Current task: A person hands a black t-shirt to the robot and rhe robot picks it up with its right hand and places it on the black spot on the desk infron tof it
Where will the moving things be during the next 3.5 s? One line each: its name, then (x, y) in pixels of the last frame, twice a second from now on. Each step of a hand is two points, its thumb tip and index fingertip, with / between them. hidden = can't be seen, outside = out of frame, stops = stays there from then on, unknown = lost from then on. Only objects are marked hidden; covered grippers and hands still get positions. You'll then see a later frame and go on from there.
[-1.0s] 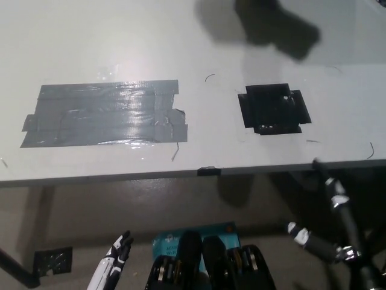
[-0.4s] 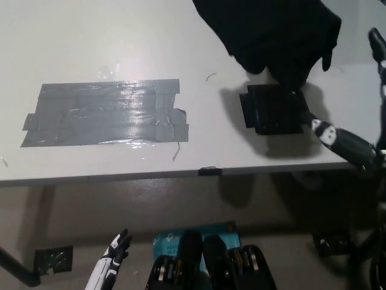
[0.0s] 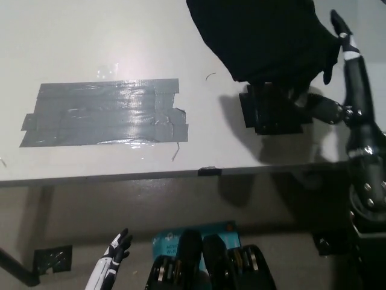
black t-shirt: (264, 27) (267, 42) (276, 62) (288, 66) (271, 97) (258, 111) (260, 112) (262, 111)
left robot hand: (130, 237)/(127, 228) (133, 237)/(131, 228) (135, 231)/(133, 222) (135, 227)/(134, 217) (137, 225)/(136, 216) (138, 221)/(137, 211) (138, 216)/(138, 206) (139, 212)/(139, 201)
right robot hand: (283, 91)/(334, 11) (274, 68)/(306, 1) (286, 50)/(305, 5) (308, 44)/(341, 0) (279, 77)/(291, 37) (264, 101)/(260, 69) (295, 101)/(285, 60) (344, 85)/(338, 36)

